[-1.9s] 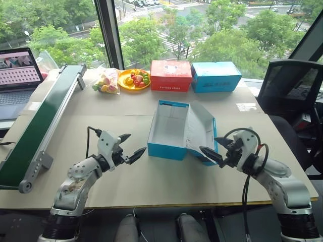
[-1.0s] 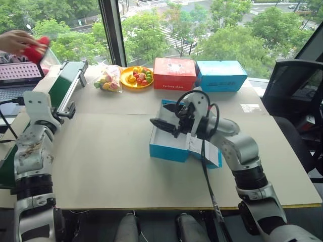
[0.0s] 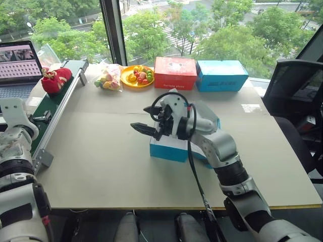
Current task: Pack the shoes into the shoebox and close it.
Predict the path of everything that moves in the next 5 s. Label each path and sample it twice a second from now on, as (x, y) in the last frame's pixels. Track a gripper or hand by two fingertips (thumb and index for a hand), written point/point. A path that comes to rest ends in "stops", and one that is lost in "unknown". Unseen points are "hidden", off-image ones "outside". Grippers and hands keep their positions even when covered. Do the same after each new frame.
red sneaker: (57, 80) (46, 96) (33, 113) (48, 115) (115, 78) (159, 85) (166, 92) (168, 95) (184, 119) (181, 129) (179, 136)
blue shoebox with hinged lid: (180, 133) (181, 133) (181, 133) (187, 134) (182, 133) (180, 133) (179, 133) (179, 133) (181, 133) (182, 135) (182, 136)
left gripper: (49, 111)/(25, 108) (43, 120)/(18, 117) (38, 127)/(14, 123) (57, 122)/(43, 119) (121, 88)/(111, 84) (161, 96)/(153, 91) (166, 98)/(152, 93) (158, 101)/(141, 93) (132, 134)/(117, 122) (120, 130)/(103, 119) (100, 124)/(80, 115)
right gripper: (130, 125)/(143, 109) (133, 126)/(146, 112) (134, 127)/(147, 113) (137, 124)/(150, 111) (145, 94)/(154, 90) (168, 79)/(176, 79) (176, 77)/(183, 78) (180, 79)/(185, 79) (191, 103)/(194, 98) (181, 102)/(188, 92) (170, 96)/(181, 83)

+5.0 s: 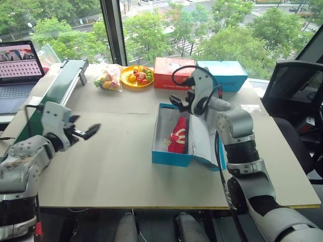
red sneaker: hidden (65, 64) (62, 70) (55, 81) (44, 97) (32, 114) (26, 127) (73, 79) (136, 75) (154, 82) (160, 85)
left gripper: (100, 124)/(80, 115) (69, 120)/(47, 115) (59, 116)/(35, 114) (46, 106)/(22, 104) (39, 105)/(16, 103) (35, 114)/(14, 110) (33, 122)/(19, 117) (77, 75)/(67, 73) (137, 70)/(127, 68) (155, 78)/(145, 75) (163, 82)/(152, 79)
right gripper: (170, 96)/(181, 83) (150, 115)/(162, 99) (141, 127)/(151, 110) (139, 128)/(150, 110) (140, 127)/(151, 110) (143, 127)/(154, 111) (145, 128)/(156, 111) (147, 108)/(161, 99) (161, 85)/(169, 84) (167, 76)/(172, 76) (163, 76)/(171, 75)
human hand: outside (41, 50)/(48, 47) outside outside outside outside (19, 109)/(16, 102) (19, 107)/(14, 99) (15, 110)/(12, 100) (17, 109)/(14, 101) (17, 109)/(14, 101)

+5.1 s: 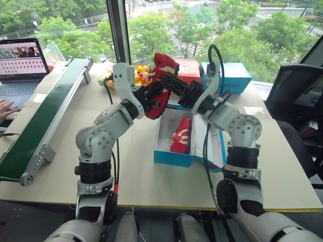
red sneaker: (161, 85) (162, 82) (166, 93) (165, 107) (165, 122) (166, 129) (167, 130) (168, 131) stops
left gripper: (164, 83)/(153, 80) (165, 82)/(149, 81) (134, 100)/(115, 93) (133, 104)/(114, 97) (131, 109)/(113, 101) (133, 115)/(116, 105) (136, 124)/(122, 111) (137, 132)/(125, 116) (143, 133)/(133, 117) (149, 135)/(140, 118) (151, 134)/(144, 116)
right gripper: (161, 76)/(171, 76) (168, 75)/(173, 75) (170, 86)/(175, 83) (169, 100)/(174, 97) (168, 114)/(173, 111) (167, 121)/(172, 117) (163, 121)/(169, 116) (162, 123)/(168, 118) (174, 142)/(180, 139) (185, 161)/(192, 159) (192, 173)/(196, 172)
human hand: (17, 109)/(14, 101) (17, 107)/(14, 98) (0, 94)/(3, 90) (4, 95)/(3, 90) (8, 96)/(3, 90) outside outside outside outside outside outside

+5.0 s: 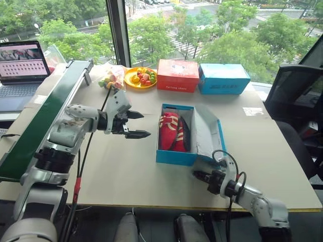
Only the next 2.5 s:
blue shoebox with hinged lid: (187, 136) (197, 133) (182, 131) (181, 132) (181, 134) (183, 134)
left gripper: (151, 134)/(144, 116) (146, 134)/(139, 116) (145, 134)/(137, 116) (139, 137)/(128, 121) (139, 142)/(126, 126) (142, 137)/(130, 120)
right gripper: (192, 173)/(196, 172) (219, 147)/(224, 145) (187, 119)/(192, 119) (161, 110)/(167, 108) (166, 121)/(174, 115) (194, 128)/(206, 114)

